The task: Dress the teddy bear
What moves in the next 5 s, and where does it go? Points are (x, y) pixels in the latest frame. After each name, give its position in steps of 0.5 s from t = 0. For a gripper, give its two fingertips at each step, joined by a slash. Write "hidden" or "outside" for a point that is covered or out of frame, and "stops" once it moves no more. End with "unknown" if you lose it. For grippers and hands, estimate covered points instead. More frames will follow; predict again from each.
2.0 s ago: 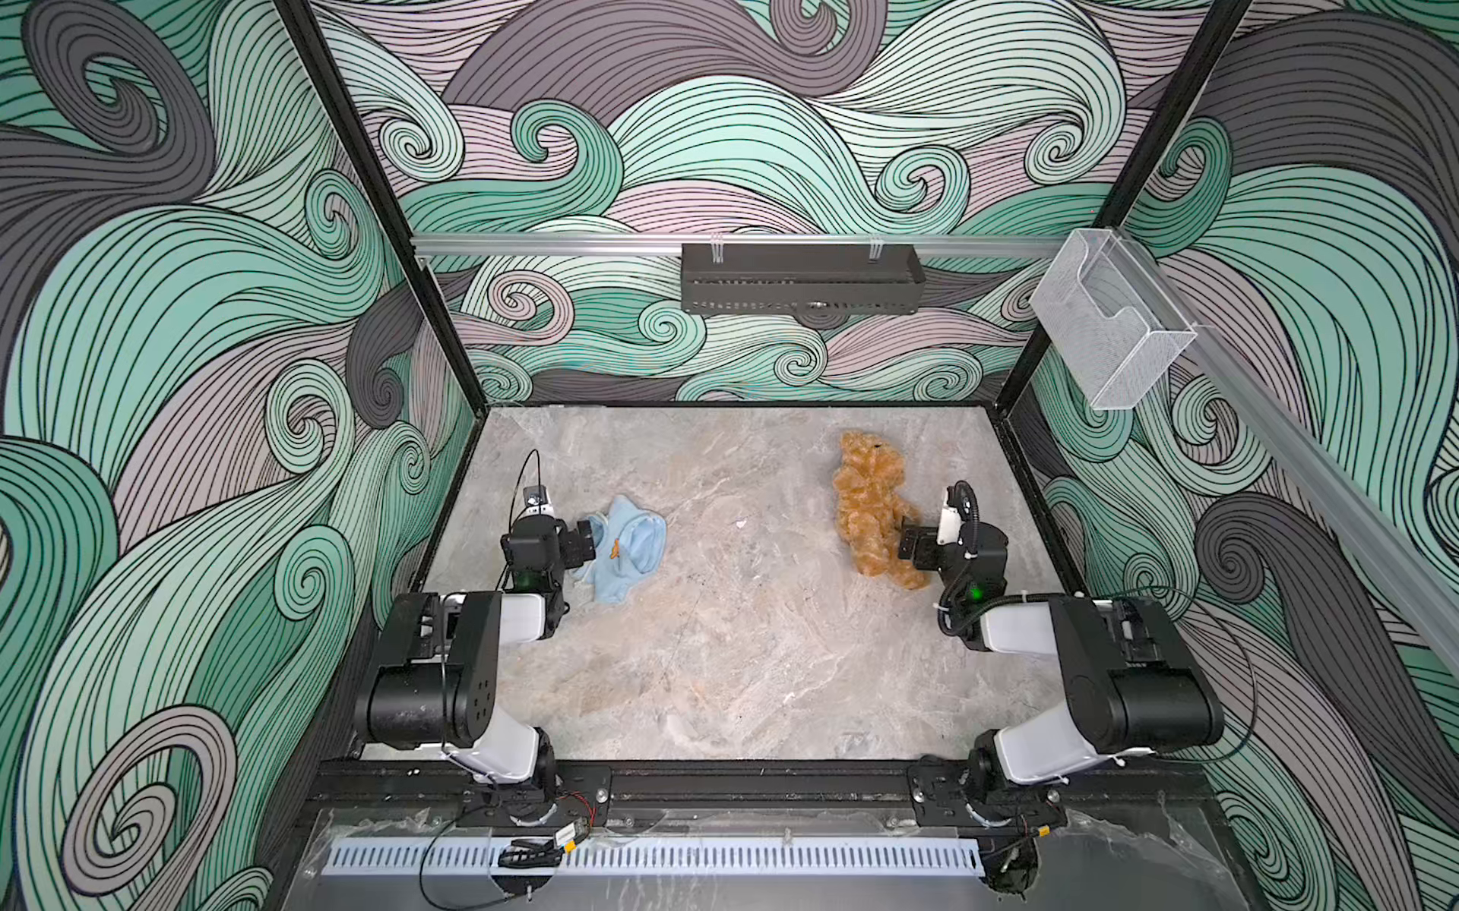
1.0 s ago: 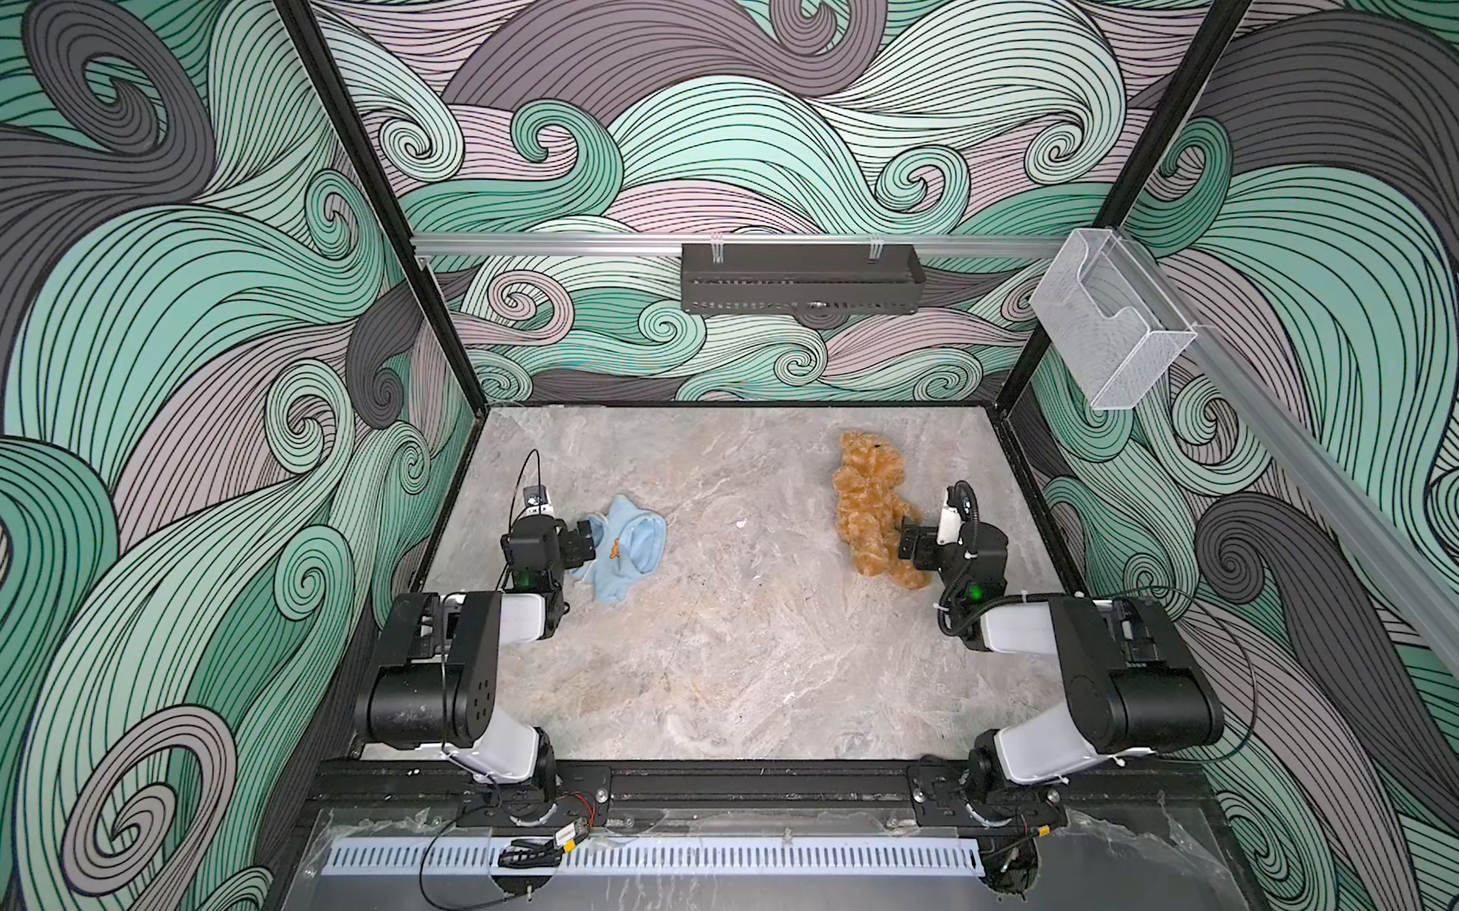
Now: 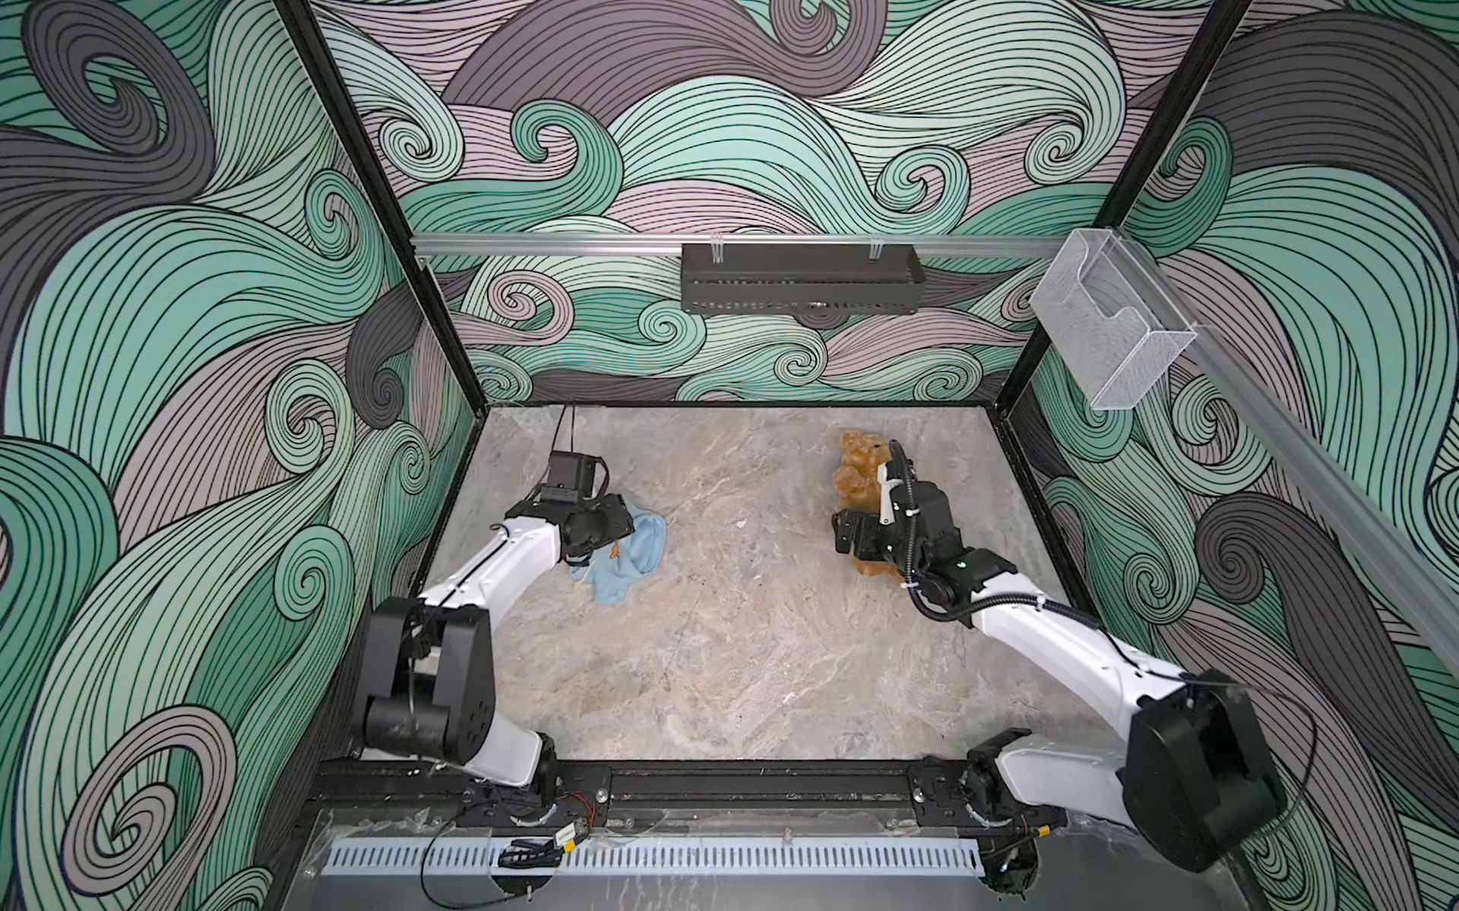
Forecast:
light blue teddy hoodie: (618, 549) (618, 551) (618, 551) (618, 551) (700, 576) stops
robot's left gripper: (601, 534)/(631, 520) (618, 552)/(639, 547) (606, 552)/(628, 547) (632, 555)/(634, 555) (693, 563)/(694, 563) (690, 573)/(691, 573) (682, 579)/(691, 580) (692, 578)/(707, 581) (698, 569)/(699, 569) (699, 562)/(700, 562) (700, 557)/(701, 557)
robot's right gripper: (836, 517)/(887, 521) (824, 511)/(875, 515) (815, 522)/(865, 525) (812, 523)/(861, 527) (751, 558)/(786, 552) (733, 573)/(753, 574) (733, 564)/(734, 564) (731, 562)/(731, 562) (731, 555)/(766, 548) (872, 460)/(922, 471) (853, 467)/(894, 485)

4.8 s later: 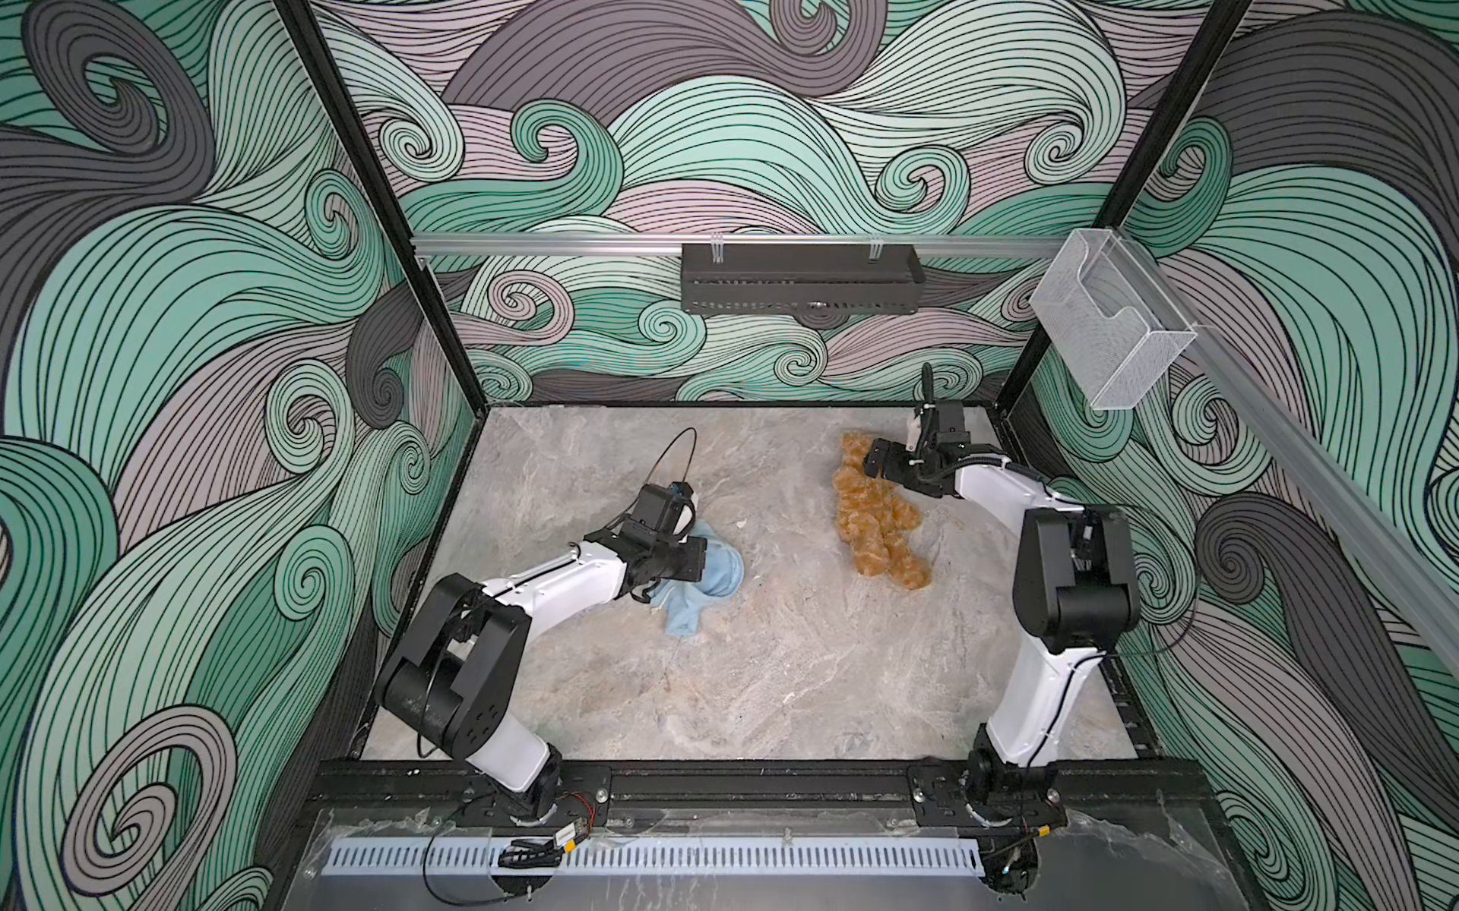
brown teddy bear: (875, 510) (868, 527) (849, 566) (837, 592) (822, 615) (800, 643) (800, 633) stops
robot's left gripper: (699, 559)/(701, 559) (701, 555)/(702, 555) (693, 554)/(694, 554) (692, 555)/(693, 555) (696, 543)/(697, 544) (713, 547)/(714, 548) (717, 566)/(718, 566) (720, 566)/(721, 567) (736, 554)/(741, 556) (747, 548)/(754, 551) (756, 548)/(757, 549)
robot's right gripper: (866, 461)/(910, 476) (852, 468)/(875, 478) (803, 544)/(846, 547) (792, 533)/(827, 533) (783, 570)/(790, 567) (742, 610)/(745, 607) (743, 591)/(747, 588) (752, 575)/(757, 572) (744, 585)/(749, 582) stops

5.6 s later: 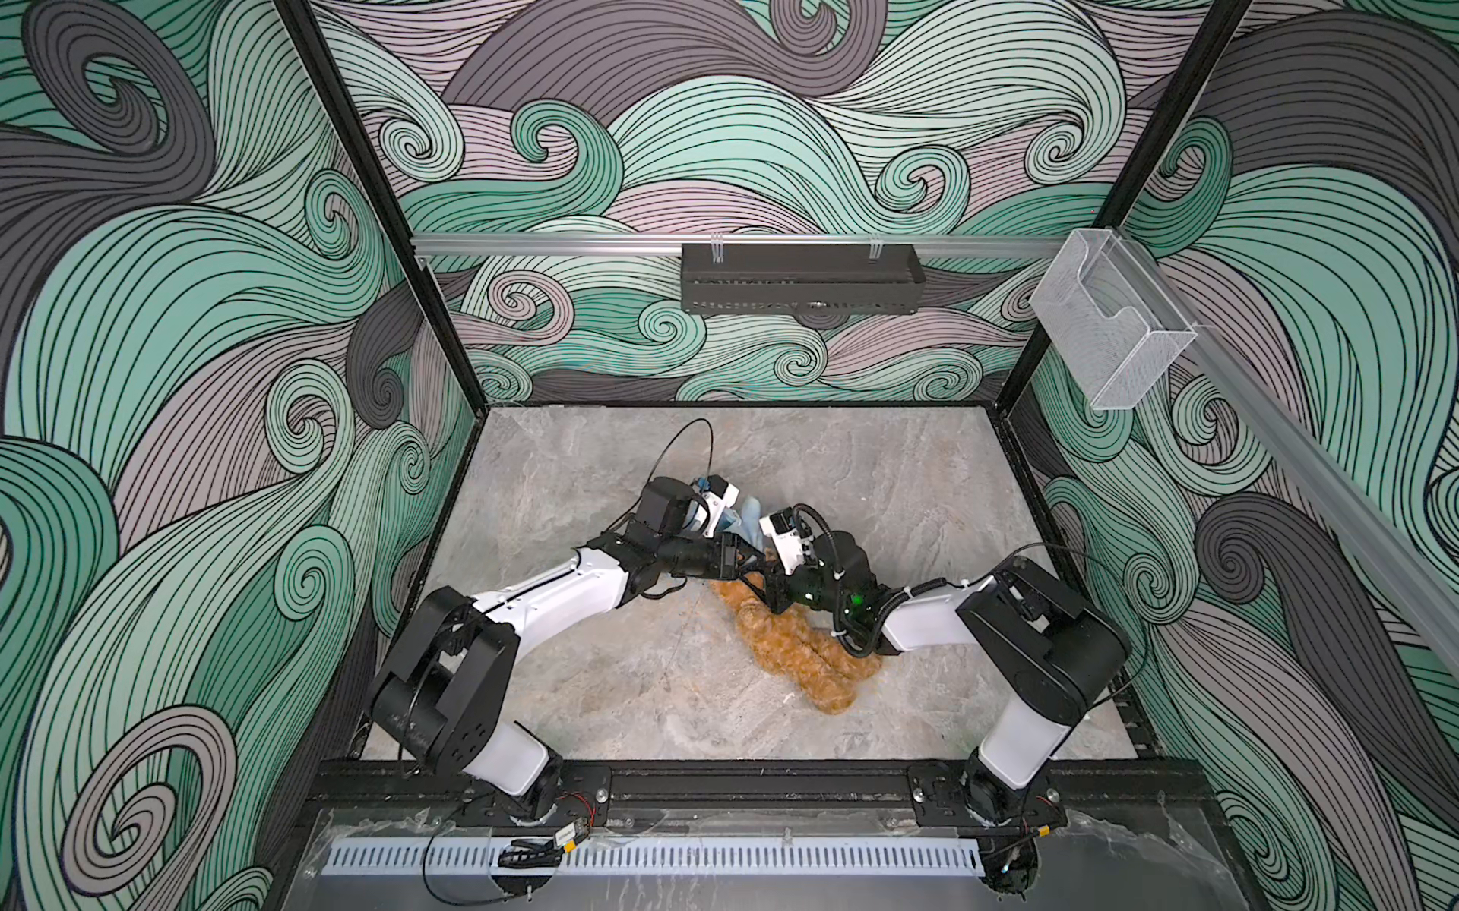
light blue teddy hoodie: (729, 537) (723, 551) (717, 564) (718, 569) (720, 571) (722, 573) stops
robot's left gripper: (752, 560)/(765, 561) (731, 553)/(758, 556) (681, 544)/(701, 545) (700, 559)/(710, 559) (709, 565)/(727, 566) (725, 572)/(743, 573) (735, 576)/(754, 576) (739, 567)/(740, 568) (738, 567)/(740, 567) (738, 574)/(751, 576) (745, 573)/(752, 573)

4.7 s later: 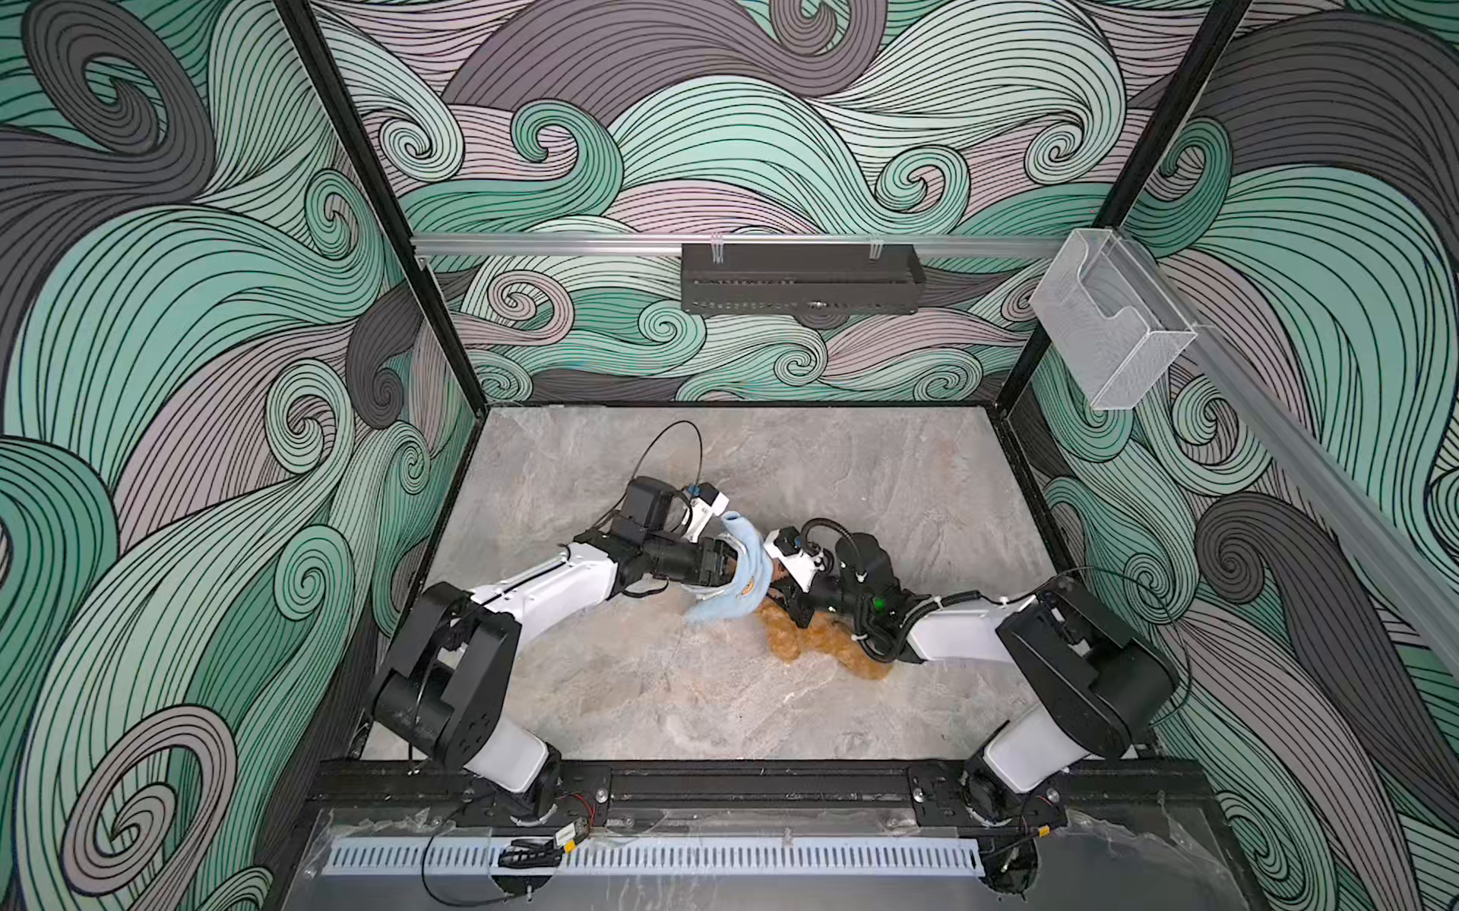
brown teddy bear: (805, 610) (800, 596) (791, 569) (794, 577) (798, 583) (805, 587) (799, 580) (790, 566) (787, 562) stops
robot's left gripper: (739, 573)/(754, 574) (741, 570)/(743, 570) (734, 553)/(735, 553) (735, 559)/(736, 561) (740, 569)/(741, 571) (740, 572)/(741, 574) (728, 563)/(729, 564) (728, 558)/(729, 558) (724, 555)/(725, 554) (718, 549)/(719, 549) (721, 560)/(723, 560)
robot's right gripper: (751, 583)/(755, 576) (747, 585)/(764, 562) (787, 563)/(808, 544) (753, 551)/(758, 549) (746, 528)/(746, 528) (767, 520)/(767, 520) (778, 519)/(787, 514) (734, 593)/(745, 584) (734, 581)/(734, 581) (768, 581)/(769, 581) (780, 563)/(780, 563)

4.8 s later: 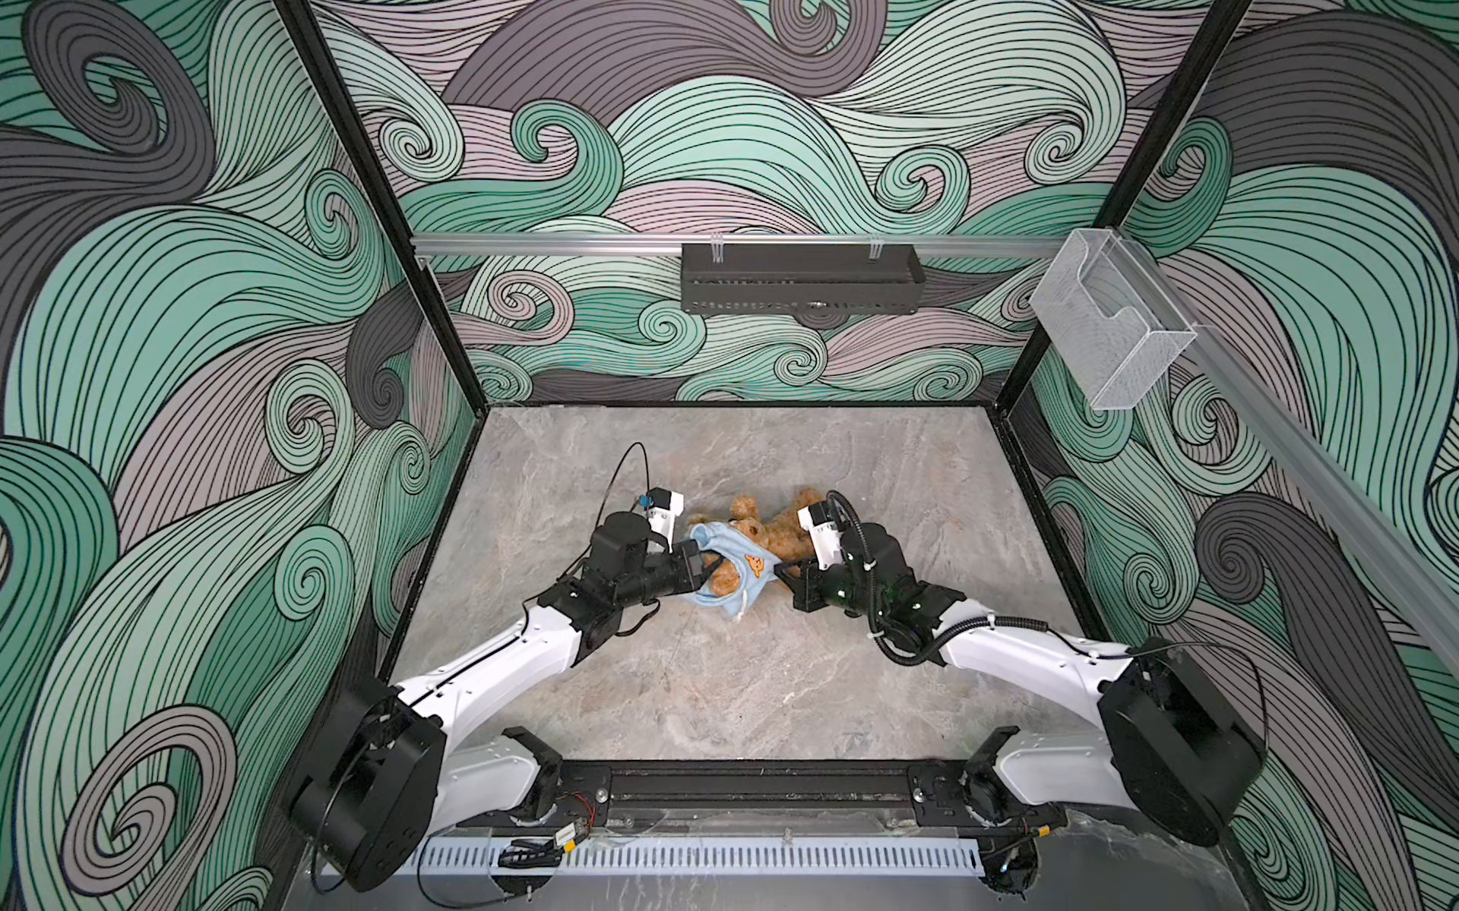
brown teddy bear: (777, 549) (783, 557) (796, 567) (800, 574) (802, 576) (805, 576) (812, 581) (814, 593) (810, 596) (797, 585) (792, 573)
robot's left gripper: (720, 555)/(721, 555) (728, 565)/(729, 566) (740, 568)/(741, 569) (743, 571)/(744, 573) (740, 576)/(741, 578) (743, 574)/(744, 575) (743, 572)/(744, 574) (730, 573)/(731, 575) stops
robot's right gripper: (778, 568)/(779, 568) (773, 572)/(778, 570) (782, 540)/(793, 535) (754, 546)/(760, 546) (745, 553)/(748, 553) (752, 529)/(752, 529) (770, 517)/(770, 517) (788, 540)/(788, 540) (788, 538)/(788, 538) (784, 539)/(795, 535) (751, 604)/(756, 599)

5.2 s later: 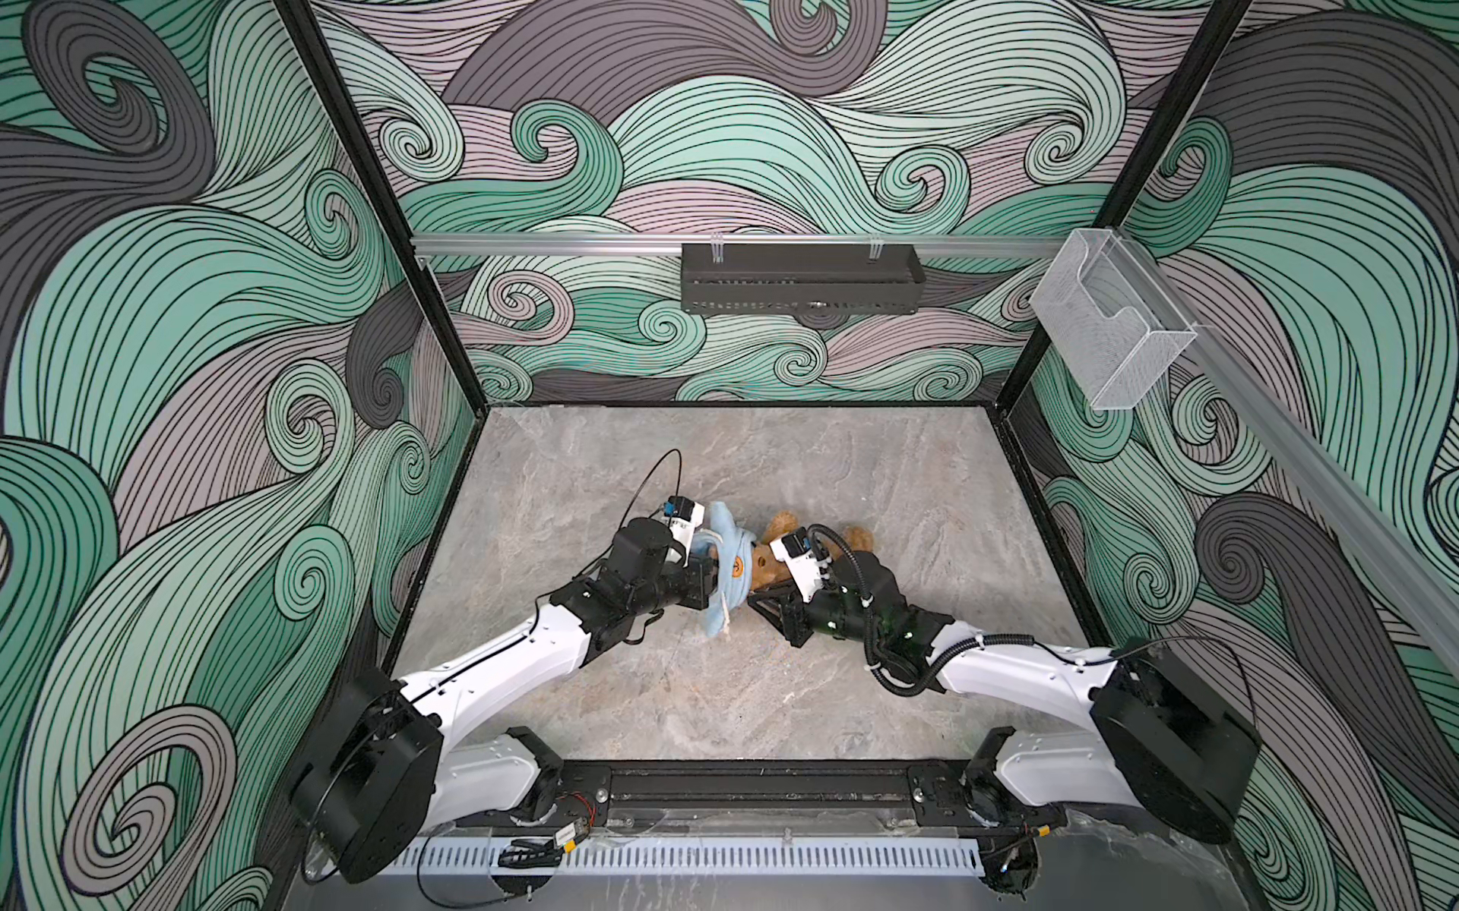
brown teddy bear: (791, 569) (790, 568) (787, 562) (786, 558) (769, 544) (751, 529) (765, 533) (767, 531) (769, 529) (770, 526) (784, 533)
light blue teddy hoodie: (723, 565) (724, 566) (736, 575) (759, 578) (740, 560) (722, 541) (737, 538) (742, 538) (746, 539) (750, 540) (753, 550)
robot's left gripper: (723, 568)/(724, 568) (724, 570)/(725, 570) (723, 568)/(725, 569) (735, 583)/(736, 584) (726, 567)/(728, 567) (698, 542)/(700, 541) (719, 538)/(719, 536) (726, 535)/(726, 533) (727, 533)/(728, 531) (723, 544)/(724, 542) (720, 557)/(721, 555)
robot's right gripper: (748, 600)/(754, 595) (741, 591)/(743, 589) (776, 571)/(777, 570) (816, 564)/(817, 564) (784, 571)/(789, 570) (787, 573)/(800, 564) (750, 591)/(759, 585) (736, 579)/(746, 574) (746, 567)/(747, 567) (785, 573)/(786, 572) (818, 569)/(819, 569)

